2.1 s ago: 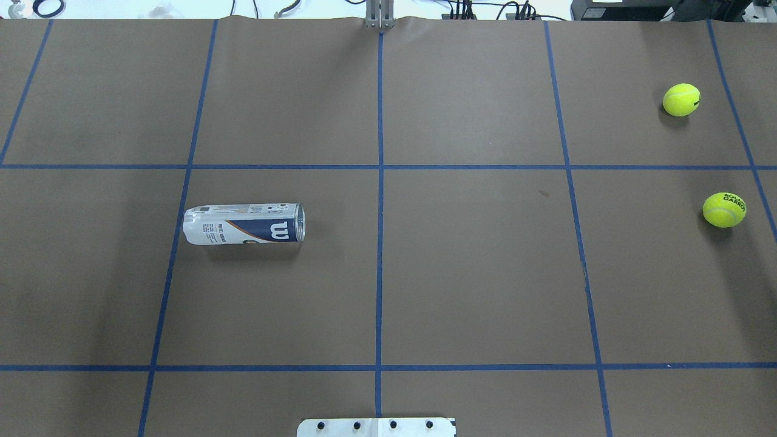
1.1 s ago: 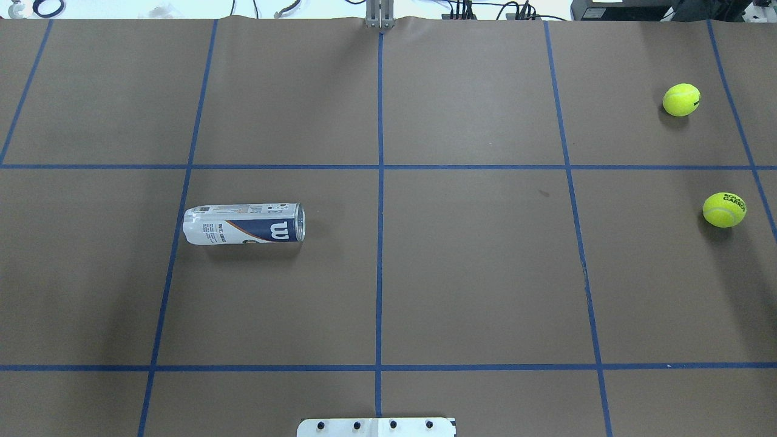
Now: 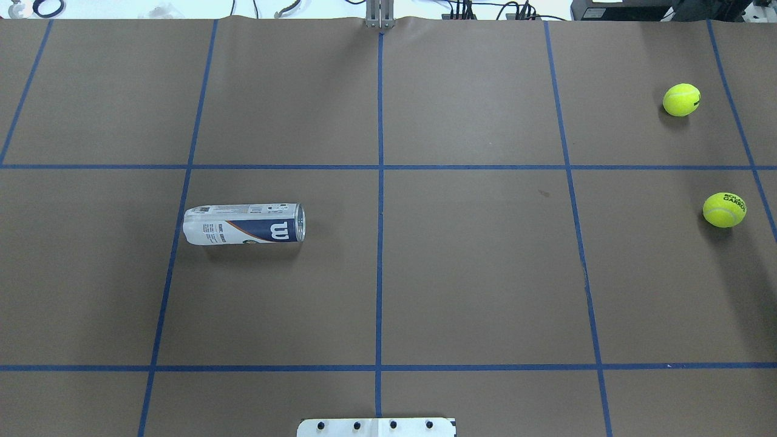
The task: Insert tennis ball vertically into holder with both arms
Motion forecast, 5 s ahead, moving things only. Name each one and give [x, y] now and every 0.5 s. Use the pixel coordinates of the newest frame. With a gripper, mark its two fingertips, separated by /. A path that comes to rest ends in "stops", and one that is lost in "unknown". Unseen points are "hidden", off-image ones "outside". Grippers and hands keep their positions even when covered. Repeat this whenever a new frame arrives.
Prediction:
robot's left gripper: outside outside/[17, 83] [132, 44]/[150, 87] [221, 95]/[228, 140] [264, 144]/[266, 190] [263, 161]/[264, 208] [275, 186]/[270, 232] [282, 190]/[278, 232] [286, 197]/[283, 239] [290, 209]/[289, 251] [296, 209]/[295, 250]

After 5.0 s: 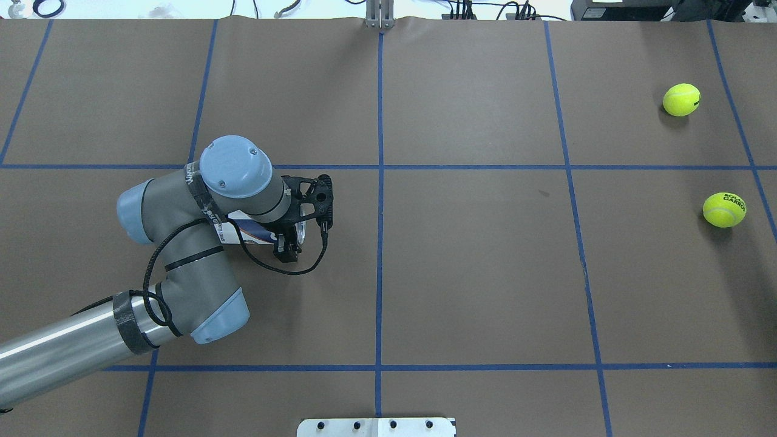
white tennis ball can: [244, 225] [245, 225] [259, 218] [293, 210] [341, 191] [375, 162] [390, 152] [383, 166] [381, 175] [382, 179] [383, 182]
robot's left gripper: [295, 209]/[295, 250] [298, 211]/[297, 247] [307, 204]/[306, 239] [343, 178]/[349, 217] [389, 154]/[404, 193] [411, 102]/[433, 138] [393, 100]/[417, 129] [383, 114]/[406, 141] [384, 131]/[407, 157] stops

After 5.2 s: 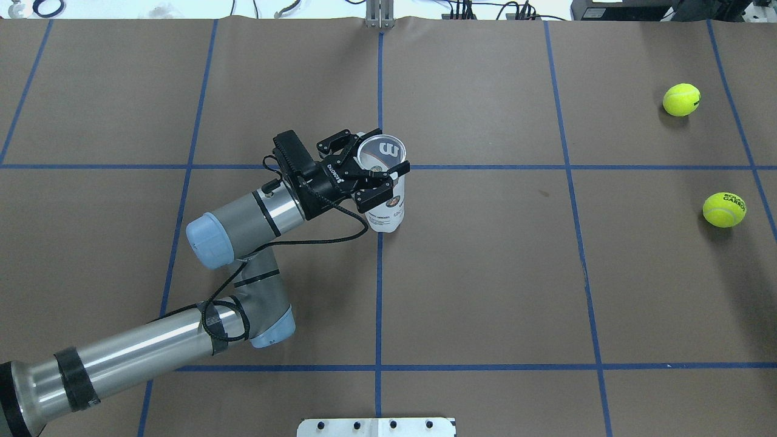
yellow tennis ball: [724, 210] [724, 210] [724, 210] [724, 210] [724, 210] [724, 210] [724, 210] [724, 210] [722, 210] [719, 209] [682, 175]
robot's left gripper: [382, 134]/[408, 164] [381, 136]/[407, 168] [379, 146]/[404, 178] [384, 151]/[408, 183] stops
robot's right gripper: outside outside outside outside outside [759, 157]/outside [725, 183]/[768, 183] [717, 199]/[758, 197] [708, 211]/[749, 207] [708, 213]/[736, 210] [679, 187]/[707, 183]

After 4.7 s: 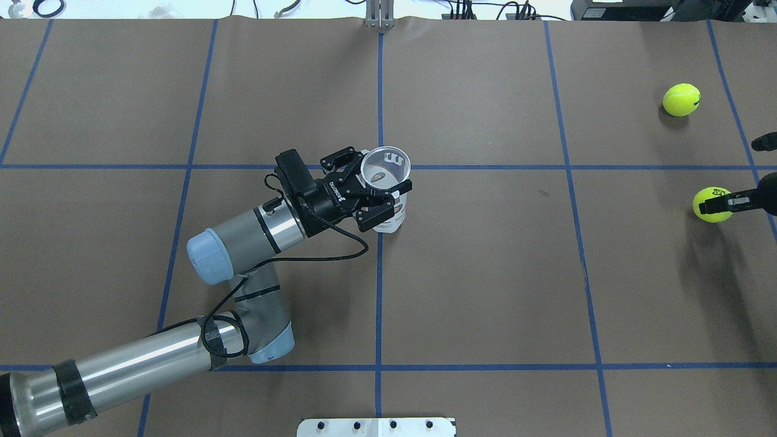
yellow tennis ball: [714, 204] [665, 158] [603, 118] [522, 102] [462, 108] [431, 127] [399, 145] [389, 167] [389, 191] [390, 212] [391, 214]
robot's right gripper: [701, 208]/[729, 204] [660, 170]/[688, 167] [589, 112]/[622, 118] [505, 90]/[542, 104] [428, 105]/[468, 122] [383, 131]/[423, 146] [373, 143]/[412, 157] [360, 138]/[417, 158] [360, 138]/[417, 158] [360, 137]/[417, 158] [386, 118]/[444, 137]

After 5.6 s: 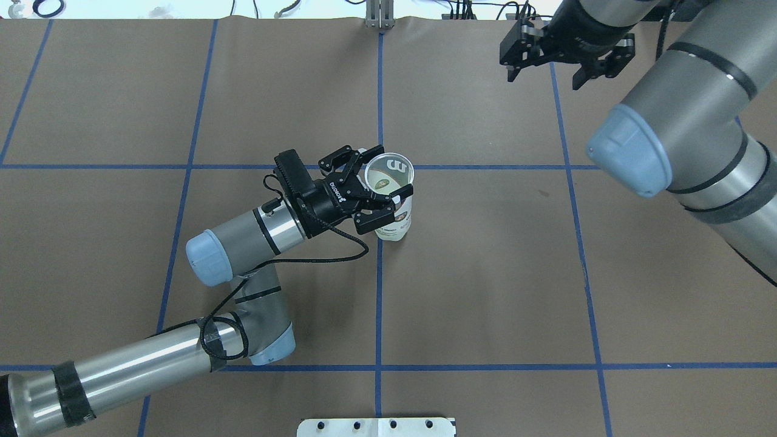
yellow tennis ball: hidden [681, 100] [681, 100] [681, 100] [681, 100] [681, 100] [681, 100] [681, 100] [674, 92] [665, 84] [655, 74]
robot's right gripper: [515, 77]/[574, 84] [595, 62]/[654, 61] [655, 60]/[705, 55] [690, 76]/[732, 68] [696, 91]/[735, 83] [690, 92]/[728, 87] [674, 90]/[711, 87] [666, 96]/[703, 92] [660, 104]/[691, 100] [657, 99]/[684, 95] [639, 70]/[666, 70]

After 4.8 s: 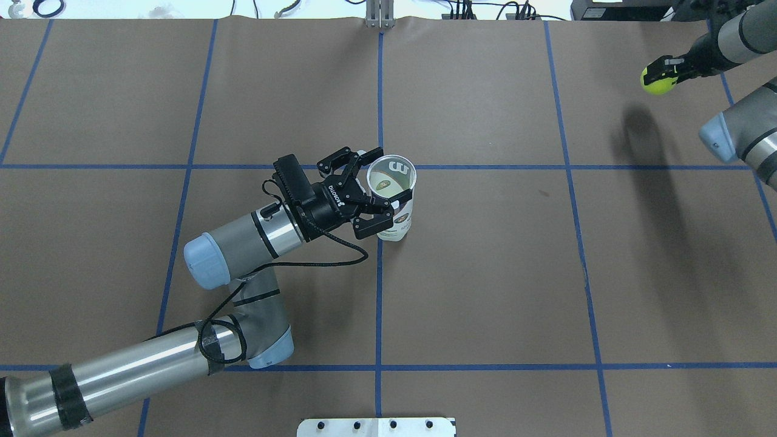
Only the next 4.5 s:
yellow tennis ball: [659, 79] [647, 65] [635, 52] [616, 43] [575, 50] [533, 64] [487, 92] [449, 126] [418, 156] [403, 167]
robot's left gripper: [384, 153]/[410, 191] [384, 155]/[410, 194] [391, 173]/[416, 214] [393, 177]/[418, 218] [394, 177]/[419, 219] [389, 175]/[414, 216] stops
robot's right gripper: [646, 80]/[673, 79] [629, 56]/[658, 57] [618, 45]/[650, 48] [597, 38]/[633, 45] [547, 41]/[584, 54] [516, 57]/[553, 70] [464, 87]/[504, 102] [426, 117]/[467, 131] [398, 154]/[439, 166] [380, 160]/[421, 172]

